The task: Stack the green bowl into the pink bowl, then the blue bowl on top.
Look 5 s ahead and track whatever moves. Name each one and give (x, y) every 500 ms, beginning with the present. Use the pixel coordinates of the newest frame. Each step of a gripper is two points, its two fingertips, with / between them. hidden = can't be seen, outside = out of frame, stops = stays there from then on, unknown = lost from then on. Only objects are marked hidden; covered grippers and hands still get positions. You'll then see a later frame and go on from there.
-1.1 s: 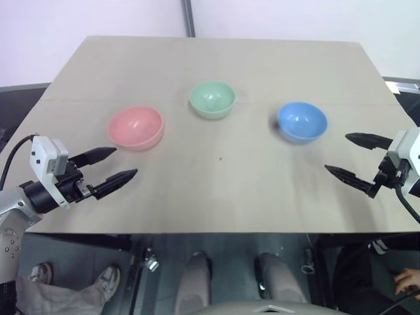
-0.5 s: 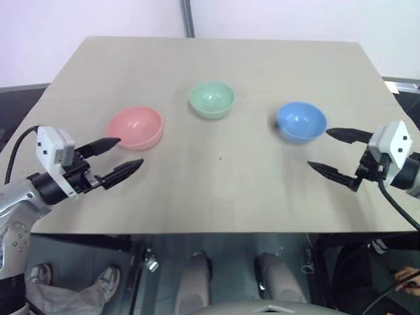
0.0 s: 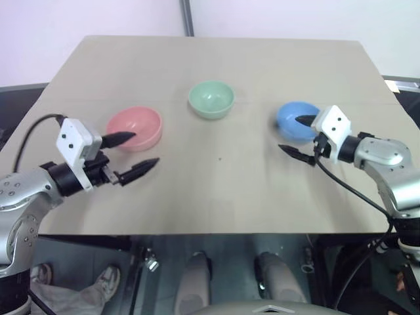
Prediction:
pink bowl: (136, 128) (136, 128) (136, 128) (174, 134) (214, 141) stops
left gripper: (136, 134)/(159, 158) (130, 129)/(150, 149) (140, 134)/(159, 156) (179, 147)/(187, 160) (213, 151)/(218, 171) (181, 144)/(190, 169) (137, 146)/(157, 166) (131, 139)/(153, 158) (133, 117)/(155, 138) (171, 78)/(182, 108) (199, 84)/(191, 116)
right gripper: (295, 118)/(278, 145) (257, 134)/(251, 173) (266, 135)/(257, 173) (279, 134)/(265, 171) (288, 133)/(271, 169) (265, 115)/(251, 148) (231, 93)/(225, 122) (224, 85)/(227, 113) (248, 72)/(243, 105) (301, 111)/(282, 144) (303, 120)/(279, 156)

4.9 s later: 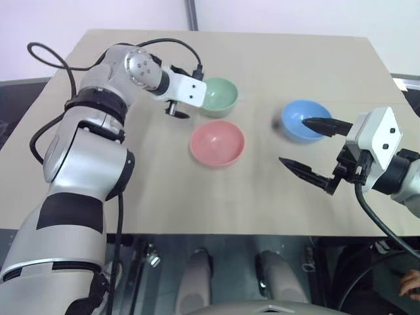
pink bowl: (217, 143) (217, 143) (217, 143) (217, 143) (214, 144) (225, 143) (222, 141) (221, 143) (217, 142) (214, 142) (213, 142)
green bowl: (215, 98) (215, 98) (215, 98) (213, 91) (217, 87) (233, 134) (227, 140) (225, 144) (219, 142) (214, 139) (211, 138)
blue bowl: (305, 121) (305, 121) (305, 121) (305, 121) (303, 121) (303, 121) (303, 121) (286, 119) (257, 117) (228, 115) (219, 124)
left gripper: (197, 84)/(190, 117) (206, 86)/(194, 112) (210, 100)/(196, 120) (206, 103)/(199, 113) (200, 104)/(203, 114) (213, 126)/(203, 144) (193, 133)/(194, 163) (176, 147)/(185, 180) (166, 155)/(177, 186) (156, 162)/(169, 192) (150, 166)/(165, 194)
right gripper: (302, 121)/(278, 157) (305, 116)/(280, 152) (306, 114)/(282, 148) (308, 123)/(285, 159) (322, 129)/(297, 163) (317, 127)/(295, 161) (309, 125)/(291, 153) (287, 126)/(272, 149) (257, 130)/(244, 147) (226, 134)/(216, 144) (256, 139)/(244, 158)

